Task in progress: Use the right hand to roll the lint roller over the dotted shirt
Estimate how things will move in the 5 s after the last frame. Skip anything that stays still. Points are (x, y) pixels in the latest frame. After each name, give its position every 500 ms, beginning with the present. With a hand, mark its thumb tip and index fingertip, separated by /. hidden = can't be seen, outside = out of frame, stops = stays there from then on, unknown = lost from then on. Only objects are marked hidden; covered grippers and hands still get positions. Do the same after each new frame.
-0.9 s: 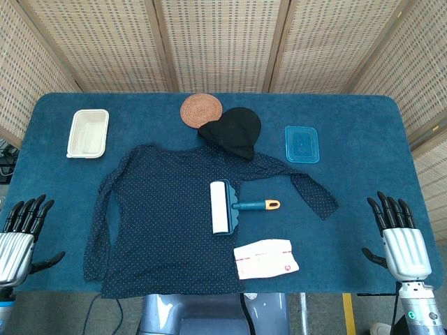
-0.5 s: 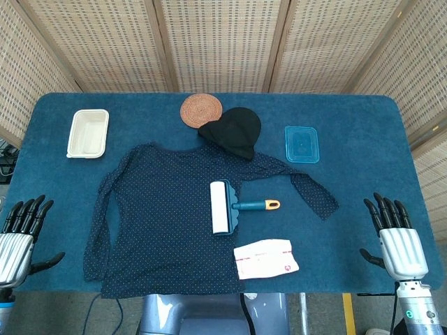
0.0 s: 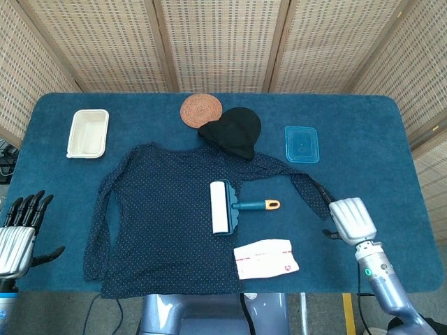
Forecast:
teal lint roller: (235, 207) (235, 207) (235, 207) (235, 207) (235, 207) (234, 206) (227, 202) (204, 202) (196, 208) (222, 193) (227, 193)
left robot hand: (64, 247)/(52, 195) (65, 244)/(53, 193) (64, 243)/(52, 191) (63, 242)/(51, 191) (62, 241)/(50, 190) (62, 241)/(50, 189) (63, 241)/(50, 189) (62, 239)/(48, 187) (63, 238)/(49, 186) stops
right robot hand: (323, 231)/(312, 181) (274, 223)/(264, 179) (258, 219)/(252, 185) (254, 214)/(248, 189) (250, 211)/(245, 194) (247, 210)/(242, 195) (241, 204)/(234, 191) (218, 200)/(206, 191) (212, 201)/(200, 195) (239, 186)/(227, 181) (244, 186)/(233, 180)

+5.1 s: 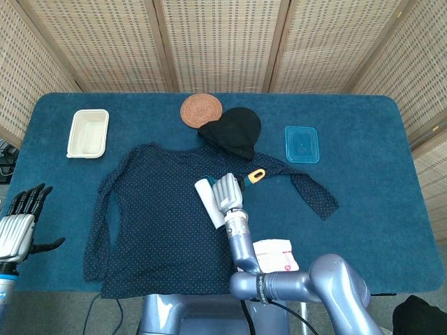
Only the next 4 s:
teal lint roller: (223, 195) (193, 218) (205, 210) (226, 197) (209, 208) (196, 217) (211, 208) (238, 196) (245, 195)
right robot hand: (242, 188)/(230, 182) (212, 210)/(201, 203) (221, 203)/(214, 195) (242, 192)/(235, 183) (225, 201)/(218, 192) (212, 211)/(205, 202) (227, 202)/(220, 193) (257, 193)/(250, 182) (267, 191)/(254, 154)

